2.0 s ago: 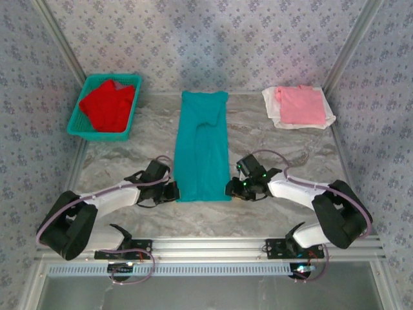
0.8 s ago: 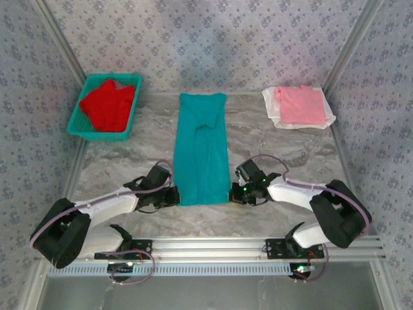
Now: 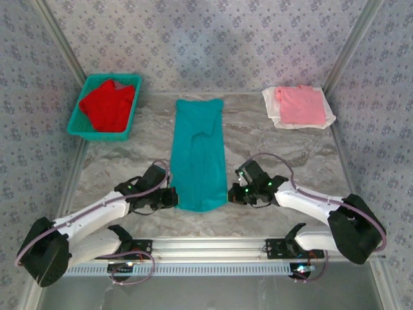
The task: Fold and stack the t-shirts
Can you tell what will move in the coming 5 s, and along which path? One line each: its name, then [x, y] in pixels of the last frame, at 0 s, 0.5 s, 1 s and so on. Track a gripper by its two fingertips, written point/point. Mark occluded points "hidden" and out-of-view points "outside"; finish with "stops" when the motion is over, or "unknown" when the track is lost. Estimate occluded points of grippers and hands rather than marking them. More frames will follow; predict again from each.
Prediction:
teal t-shirt: [199, 156] [199, 144] [198, 139] [198, 137] [198, 136] [198, 136] [199, 139] [200, 142] [201, 145] stops
robot's left gripper: [177, 201]/[177, 201] [176, 167]/[176, 167] [176, 150]/[176, 150] [175, 142]/[175, 142] [169, 138]/[176, 137] [174, 164]/[180, 164] [177, 165]/[183, 164] [177, 176]/[183, 175] [168, 174]/[175, 172] [174, 175]/[180, 173] [178, 176]/[178, 176]
robot's right gripper: [229, 199]/[229, 199] [225, 165]/[225, 165] [224, 146]/[224, 146] [223, 136]/[223, 136] [223, 134]/[226, 135] [215, 161]/[216, 161] [221, 163]/[222, 163] [233, 168]/[234, 169] [229, 165]/[236, 167] [226, 169]/[233, 172] [224, 172]/[224, 173]

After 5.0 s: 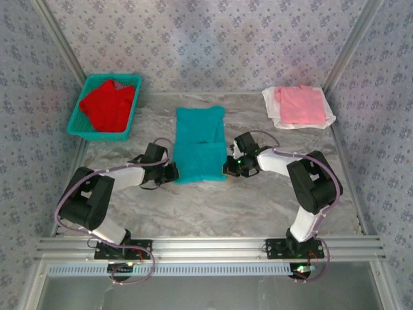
teal t-shirt: [201, 145] [199, 147] [203, 175] [203, 157] [202, 154] [202, 150] [201, 145] [201, 138] stops
robot's left gripper: [178, 176]/[178, 176] [173, 176]/[173, 176] [175, 204]/[175, 204] [173, 164]/[173, 164] [173, 145]/[173, 145] [174, 138]/[174, 138] [174, 135]/[174, 135] [169, 114]/[177, 113] [175, 126]/[182, 125] [182, 118]/[189, 118] [180, 117]/[186, 116]
robot's right gripper: [224, 172]/[224, 172] [225, 171]/[225, 171] [227, 200]/[227, 200] [230, 162]/[230, 163] [231, 147]/[231, 147] [231, 140]/[231, 140] [230, 135]/[230, 135] [226, 114]/[231, 116] [221, 121]/[225, 123] [214, 123]/[218, 124] [217, 123]/[221, 125]

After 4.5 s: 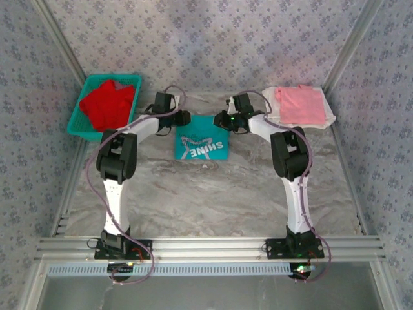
teal t-shirt: [202, 138] [202, 137] [202, 136] [201, 135] [201, 135] [201, 135] [205, 133] [226, 122] [246, 110] [273, 103] [288, 99]
robot's left gripper: [182, 119]/[188, 118] [180, 117]/[187, 115] [181, 129]/[188, 128] [178, 146]/[184, 145] [181, 127]/[188, 127] [183, 137]/[188, 137] [182, 138]/[188, 137] [177, 138]/[185, 137] [158, 134]/[168, 132] [155, 144]/[165, 142] [156, 147]/[166, 145]
robot's right gripper: [214, 123]/[218, 124] [217, 123]/[221, 125] [212, 127]/[216, 129] [216, 140]/[220, 142] [226, 125]/[234, 129] [222, 132]/[231, 136] [214, 135]/[220, 138] [214, 133]/[215, 133] [247, 104]/[248, 105] [282, 93]/[283, 93] [299, 87]/[300, 87]

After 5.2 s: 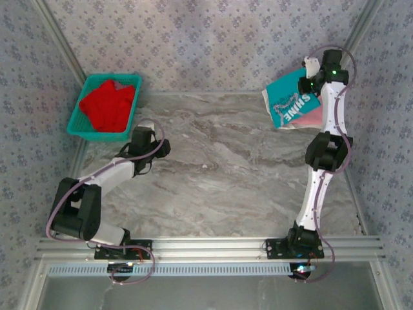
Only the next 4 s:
teal t-shirt: [292, 98] [297, 101] [299, 103] stops
robot's left gripper: [156, 146]/[166, 144] [156, 145]/[166, 143] [153, 145]/[163, 143] [148, 141]/[160, 139] [118, 145]/[140, 138] [105, 148]/[129, 142] [116, 152]/[139, 150] [114, 146]/[136, 143] [115, 148]/[137, 145]
robot's right gripper: [301, 86]/[302, 86] [309, 90]/[310, 90] [313, 91]/[321, 91] [309, 92]/[328, 96] [277, 111]/[301, 114] [281, 143]/[305, 146] [277, 147]/[300, 149] stops

